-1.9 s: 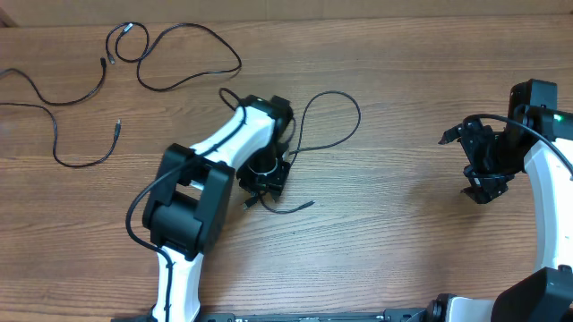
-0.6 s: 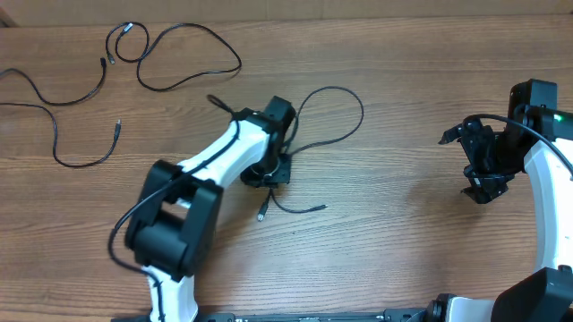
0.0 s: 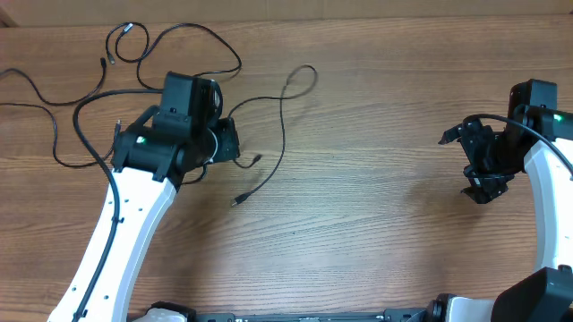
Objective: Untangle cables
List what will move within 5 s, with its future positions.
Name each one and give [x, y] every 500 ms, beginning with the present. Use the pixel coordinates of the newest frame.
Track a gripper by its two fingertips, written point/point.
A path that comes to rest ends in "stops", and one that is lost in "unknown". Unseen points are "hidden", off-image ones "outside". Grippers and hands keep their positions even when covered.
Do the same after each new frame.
black USB cable: [262, 132] [245, 134] [186, 148] [140, 170] [131, 179] [129, 185] [127, 190] [122, 192] [116, 195] [115, 199] [118, 200]
robot's left gripper: [227, 141]/[227, 141] [200, 158]/[200, 158] [111, 171]/[111, 171] [40, 209]/[40, 209] outside [10, 245]/[8, 235] [61, 238]/[66, 202] [55, 265]/[63, 227] [67, 267]/[78, 235] [79, 249]/[79, 248] [107, 220]/[107, 220]

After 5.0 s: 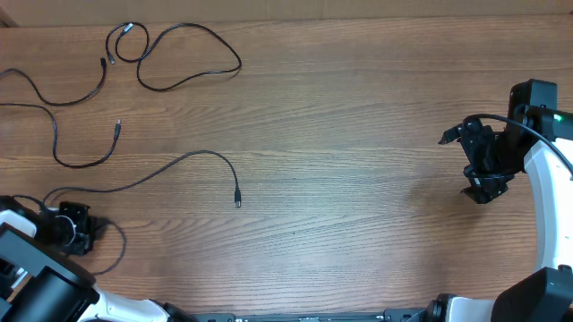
black USB cable: [118, 200] [134, 193] [151, 188] [162, 182] [168, 178] [170, 177] [170, 177] [170, 177] [170, 177] [171, 174] [172, 173]
robot's left gripper: [107, 220]/[107, 220] [123, 175]/[123, 175] [173, 169]/[173, 168] [165, 129]/[165, 129] [191, 130]/[189, 117] [190, 148]/[195, 125] [124, 189]/[149, 151] [107, 243]/[117, 202] [123, 227]/[126, 217] [111, 200]/[111, 200] [100, 226]/[114, 200]

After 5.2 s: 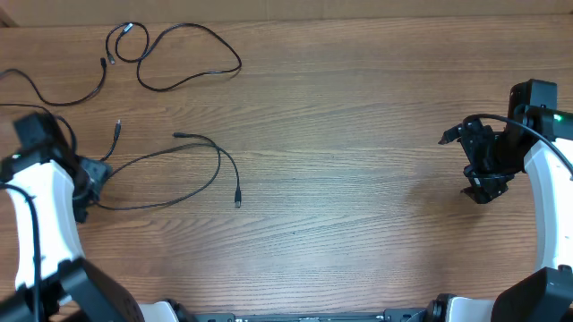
black USB cable: [172, 173] [172, 173] [172, 173] [158, 181] [100, 211] [62, 226] [58, 224] [58, 224] [58, 224] [60, 221] [61, 219]
robot's left gripper: [84, 213]/[100, 184] [158, 159]/[189, 142] [210, 159]/[237, 144] [209, 157]/[209, 157] [129, 188]/[129, 188] [69, 180]/[69, 179] [22, 219]/[44, 179] [22, 272]/[39, 229] [21, 317]/[25, 273] [49, 272]/[48, 268] [47, 241]/[43, 225]

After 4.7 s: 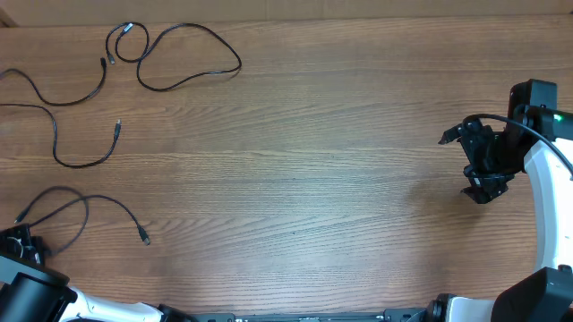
robot's left gripper: [48, 257]/[48, 256] [53, 254]/[43, 213] [159, 144]/[183, 119] [170, 206]/[218, 204] [168, 210]/[216, 213] [186, 194]/[231, 211] [170, 184]/[218, 193] [149, 186]/[197, 185] [145, 190]/[194, 187] stops

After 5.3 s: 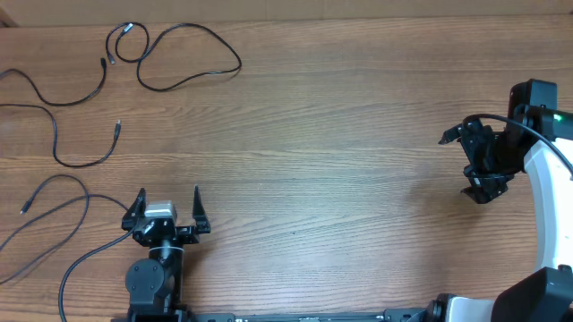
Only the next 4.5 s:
robot's right gripper: [441, 146]/[463, 188] [441, 146]/[463, 188] [466, 121]/[498, 162] [444, 163]/[492, 177] [427, 176]/[474, 178] [407, 181]/[454, 175] stops

